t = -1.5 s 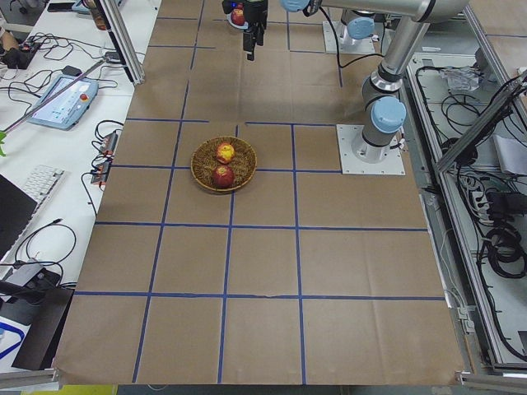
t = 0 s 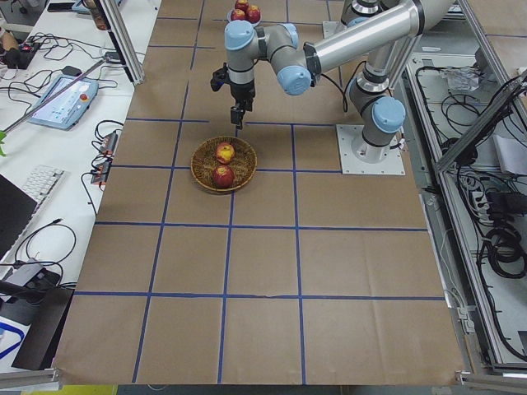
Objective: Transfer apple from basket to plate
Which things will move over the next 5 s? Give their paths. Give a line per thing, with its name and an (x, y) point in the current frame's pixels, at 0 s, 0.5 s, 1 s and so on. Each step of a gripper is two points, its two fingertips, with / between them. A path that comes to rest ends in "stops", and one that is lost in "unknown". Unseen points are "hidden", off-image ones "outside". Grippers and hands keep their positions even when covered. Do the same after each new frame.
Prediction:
yellow-red apple: (225, 153) (225, 153) (225, 153) (225, 139) (224, 121) (228, 97) (235, 73) (237, 76) stops
robot's left gripper: (240, 128)/(249, 112) (228, 150)/(238, 133) (220, 160)/(230, 143) (220, 163)/(230, 147) (220, 146)/(226, 136) (224, 95)/(228, 87) (233, 80)/(236, 72) (236, 83)/(238, 76) (236, 83)/(238, 76) (231, 77)/(236, 64) (225, 52)/(230, 39)

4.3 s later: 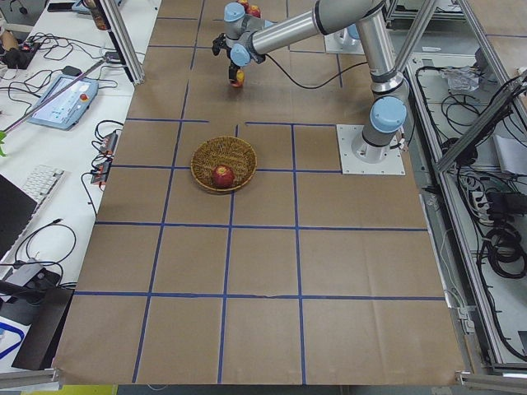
yellow-red apple: (236, 78) (236, 78) (236, 78) (236, 78) (236, 78) (236, 78) (235, 69) (234, 49) (232, 33) hidden hidden
robot's left gripper: (234, 83)/(238, 71) (226, 62)/(231, 49) (230, 43)/(236, 29) (243, 43)/(248, 28) (252, 50)/(258, 34) (255, 56)/(260, 41) (255, 58)/(260, 42) (255, 58)/(259, 42) (253, 60)/(258, 45) (254, 60)/(259, 44) (257, 62)/(262, 46)
robot's right gripper: outside outside outside (243, 15)/(245, 4) (236, 49)/(239, 36) (233, 76)/(236, 63) (238, 87)/(240, 75) (236, 77)/(237, 69) (235, 34)/(236, 26) (244, 2)/outside outside

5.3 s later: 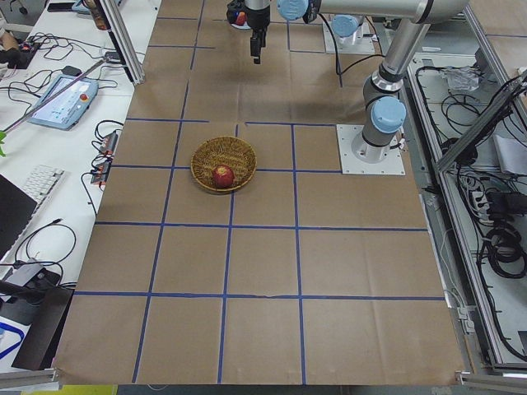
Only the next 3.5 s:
robot's right gripper: (243, 5)/outside (241, 7)/(241, 1) (242, 8)/(242, 3) (242, 8)/outside outside outside outside outside

